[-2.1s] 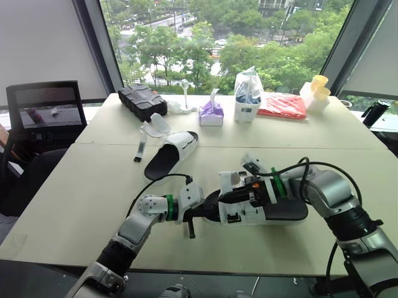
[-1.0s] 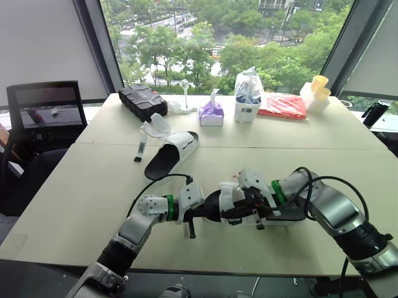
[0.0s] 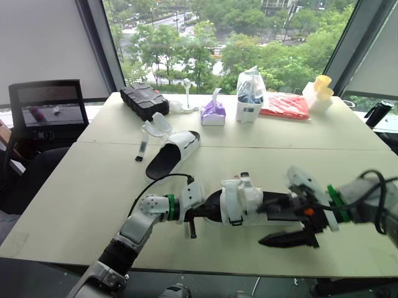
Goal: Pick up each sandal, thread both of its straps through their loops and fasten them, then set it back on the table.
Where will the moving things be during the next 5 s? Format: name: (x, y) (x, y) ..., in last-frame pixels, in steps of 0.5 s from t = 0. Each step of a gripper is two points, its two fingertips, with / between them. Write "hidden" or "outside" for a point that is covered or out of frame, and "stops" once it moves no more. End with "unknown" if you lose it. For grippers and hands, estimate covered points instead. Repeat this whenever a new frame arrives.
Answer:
right gripper: (256, 210)/(258, 241) (248, 217)/(244, 246) (241, 221)/(234, 248) (237, 220)/(230, 246) (238, 220)/(231, 246) (237, 221)/(228, 241) (236, 225)/(227, 241) (239, 230)/(231, 249) (237, 229)/(229, 249) (234, 226)/(225, 247) (235, 217)/(226, 237)

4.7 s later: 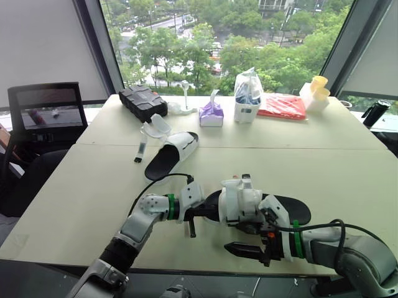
right gripper: (233, 225)/(224, 246) (236, 212)/(227, 231) (238, 198)/(230, 216) (236, 189)/(227, 205) (228, 196)/(223, 199) (228, 208)/(226, 208) (231, 218)/(230, 220) (248, 197)/(244, 223) (251, 217)/(246, 244) (243, 224)/(235, 251) (234, 231)/(229, 243)

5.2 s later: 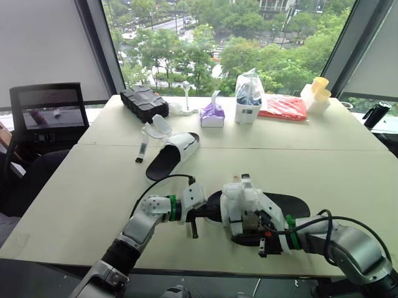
right gripper: (233, 235)/(231, 239) (241, 268)/(240, 270) (235, 232)/(234, 233) (229, 197)/(228, 196) (225, 194)/(224, 194) (233, 168)/(225, 185) (231, 160)/(223, 179) (252, 151)/(244, 175) (265, 152)/(258, 176) (235, 167)/(227, 182) (222, 178)/(216, 187)

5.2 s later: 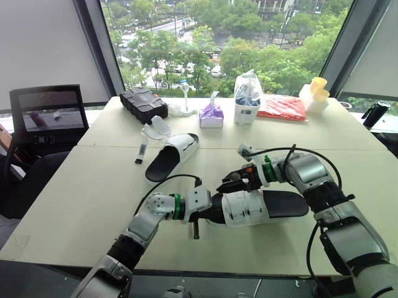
white and black strapped sandal: (254, 207) (254, 205) (253, 204) (253, 204) (252, 204) (253, 205) (252, 204) (251, 204) (248, 202) (243, 199) (257, 176)
white and black strapped sandal: (170, 155) (170, 155) (170, 155) (170, 155) (170, 155) (170, 155) (169, 156) (168, 157) (163, 157) (158, 156) (157, 155)
left gripper: (226, 212)/(226, 215) (226, 212)/(226, 215) (226, 212)/(226, 215) (226, 212)/(226, 215) (226, 212)/(226, 215) (227, 213)/(227, 216) (226, 213)/(226, 216) (225, 212)/(225, 216) (212, 208)/(212, 210) (192, 198)/(192, 201) (189, 192)/(189, 194)
right gripper: (221, 181)/(216, 189) (222, 176)/(218, 180) (223, 172)/(220, 171) (223, 174)/(221, 172) (223, 178)/(221, 176) (231, 165)/(228, 183) (237, 169)/(236, 187) (243, 173)/(244, 191) (237, 180)/(241, 193) (223, 187)/(227, 192) (239, 161)/(241, 166)

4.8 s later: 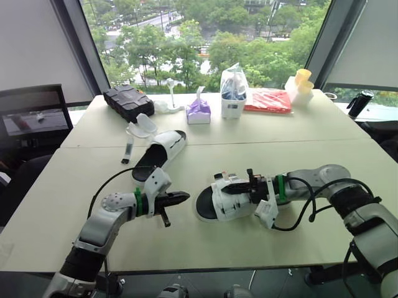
white and black strapped sandal: (244, 199) (278, 143) (290, 158) (291, 160) (291, 161) (292, 162) (295, 162) stops
white and black strapped sandal: (158, 155) (155, 155) (155, 155) (155, 155) (155, 155) (156, 154) (159, 153) (167, 156) (185, 164) (203, 171) (205, 182)
left gripper: (190, 194)/(190, 197) (187, 188)/(187, 190) (187, 183)/(187, 185) (175, 172)/(182, 177) (164, 160)/(176, 169) (157, 149)/(172, 159) (159, 136)/(169, 147) (169, 134)/(174, 144) (191, 147)/(192, 154) (213, 160)/(211, 163) (215, 166)/(211, 176)
right gripper: (221, 189)/(225, 194) (266, 119)/(266, 124) (282, 137)/(281, 142) (284, 145)/(278, 157) (286, 153)/(275, 171) (281, 157)/(267, 178) (268, 156)/(252, 173) (264, 156)/(246, 170) (273, 156)/(253, 170) (282, 156)/(261, 170) (281, 155)/(260, 170)

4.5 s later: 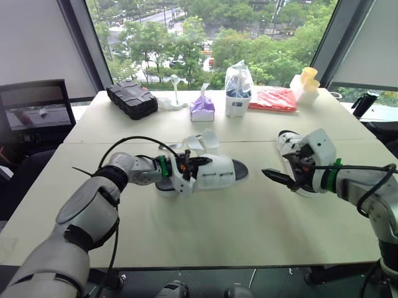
white and black strapped sandal: (203, 171) (205, 182) (207, 193) (209, 199) (209, 199) (207, 192) (204, 181) (202, 180) (200, 180) (197, 181) (190, 182)
left gripper: (213, 160)/(211, 163) (215, 166)/(211, 176) (218, 173)/(211, 189) (222, 178)/(214, 196) (220, 186)/(216, 191) (218, 179)/(215, 183) (213, 168)/(211, 172) (211, 163)/(209, 173) (188, 153)/(186, 175) (160, 148)/(164, 169) (165, 152)/(179, 163)
right gripper: (282, 156)/(261, 170) (281, 155)/(260, 170) (280, 154)/(260, 169) (279, 151)/(259, 167) (280, 151)/(261, 166) (280, 151)/(260, 166) (280, 151)/(260, 167) (274, 153)/(255, 170) (256, 157)/(244, 178) (236, 167)/(231, 184) (218, 181)/(217, 187)

